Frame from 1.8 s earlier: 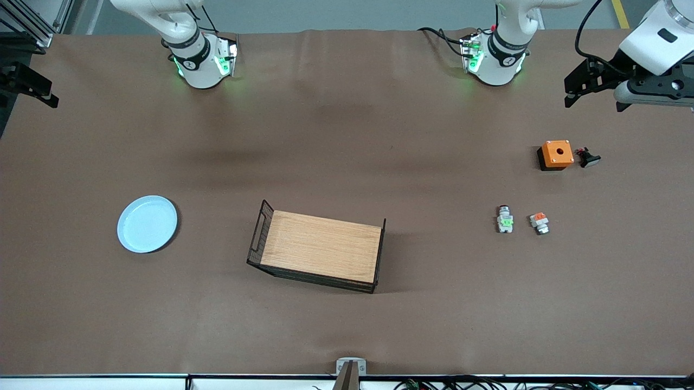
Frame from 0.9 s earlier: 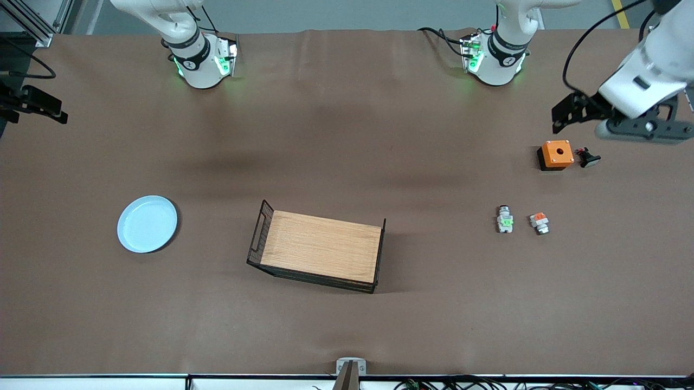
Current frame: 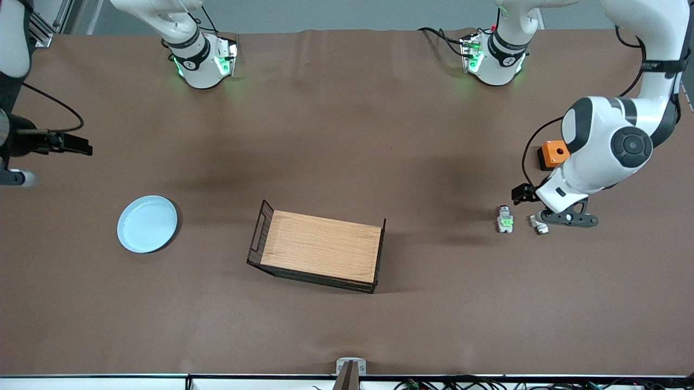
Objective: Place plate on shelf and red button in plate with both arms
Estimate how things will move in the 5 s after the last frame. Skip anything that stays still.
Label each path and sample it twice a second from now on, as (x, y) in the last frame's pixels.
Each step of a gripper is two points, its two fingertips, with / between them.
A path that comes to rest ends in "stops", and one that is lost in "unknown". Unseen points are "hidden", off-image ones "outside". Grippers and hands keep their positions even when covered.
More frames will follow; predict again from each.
light blue plate: (147, 224) (147, 224) (147, 224) (147, 224) (147, 224) (147, 224) (147, 224) (147, 224) (147, 224) (150, 221) (153, 210)
red push button with green-marked body: (504, 220) (504, 220) (504, 220) (504, 220) (504, 220) (505, 222) (501, 211) (497, 194) (456, 184) (441, 183) (420, 181)
robot's left gripper: (517, 203)/(549, 207) (509, 215)/(539, 219) (500, 219)/(529, 223) (494, 219)/(522, 223) (496, 220)/(514, 222) (500, 224)/(512, 224) (495, 219)/(507, 213) (492, 203)/(503, 192) (453, 196)/(459, 181) (445, 197)/(451, 182) (423, 195)/(427, 179)
robot's right gripper: (51, 151)/(91, 152) (75, 171)/(111, 172) (92, 185)/(126, 186) (107, 216)/(137, 207) (109, 232)/(133, 216) (105, 251)/(130, 232) (107, 254)/(131, 236) (111, 249)/(131, 232) (119, 243)/(131, 233) (125, 238)/(128, 235) (132, 226)/(133, 226)

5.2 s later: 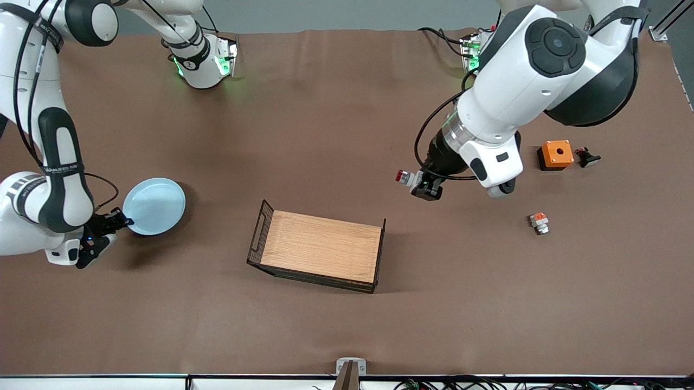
light blue plate: (154, 206) (142, 185) (137, 157) (172, 161) (213, 166) (250, 171) (288, 194) (312, 207) (321, 216) (324, 224) (322, 231)
red push button with green-marked body: (412, 180) (400, 179) (397, 178) (403, 183) (410, 189) (411, 189) (401, 185) (387, 181) (384, 188) (378, 191) (368, 192)
robot's left gripper: (415, 194)/(420, 178) (404, 193)/(408, 178) (400, 192)/(405, 177) (409, 198)/(412, 182) (415, 202)/(418, 186) (417, 204)/(420, 187) (404, 198)/(407, 182) (394, 196)/(398, 180) (388, 199)/(392, 183) (381, 205)/(385, 190) (371, 203)/(376, 189)
robot's right gripper: (130, 222)/(131, 221) (114, 197)/(114, 196) (108, 163)/(109, 163) (139, 156)/(140, 156) (182, 157)/(183, 157) (216, 157)/(216, 157) (258, 177)/(259, 177) (288, 185)/(289, 186) (299, 194)/(300, 195) (299, 205)/(300, 205) (299, 212)/(300, 212)

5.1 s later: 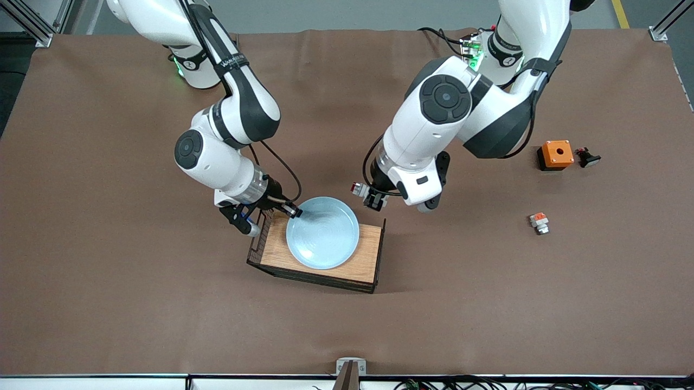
red push button with green-marked body: (367, 192) (356, 200) (346, 211) (339, 216) (334, 218) (333, 218) (332, 221) stops
robot's left gripper: (368, 203)/(373, 189) (356, 210)/(362, 196) (347, 223)/(350, 209) (340, 227)/(344, 213) (335, 228)/(338, 215) (333, 228)/(336, 214) (332, 230)/(335, 217) (333, 237)/(338, 214) (348, 236)/(360, 206) (401, 242)/(422, 214) (477, 235)/(508, 213)
robot's right gripper: (299, 212)/(300, 213) (299, 213)/(300, 213) (298, 212)/(301, 215) (291, 207)/(304, 217) (260, 178)/(284, 195) (194, 168)/(227, 178) (102, 176)/(138, 171) (49, 151)/(90, 148) (23, 125)/(67, 123) (20, 108)/(64, 106) (22, 102)/(66, 97)

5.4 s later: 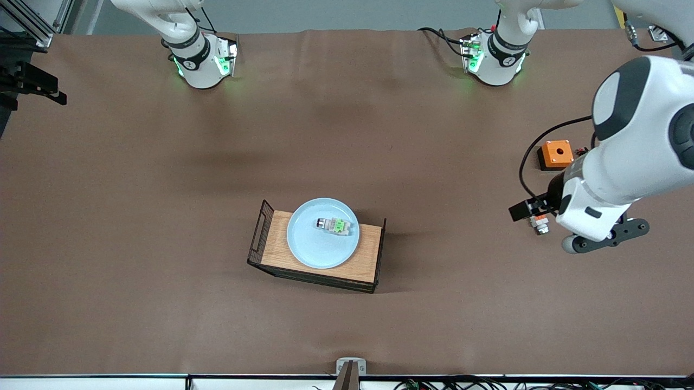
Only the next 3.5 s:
robot's left gripper: (517, 215)/(556, 203) (535, 193)/(579, 192) (553, 155)/(601, 156) (566, 132)/(614, 134) (575, 122)/(623, 125) (576, 114)/(624, 116) (571, 111)/(620, 113) (568, 108)/(618, 111)
robot's right gripper: (20, 106)/(65, 101) (14, 105)/(60, 99) (12, 105)/(58, 100) (12, 105)/(59, 99) (11, 105)/(58, 99) (8, 104)/(56, 98) stops

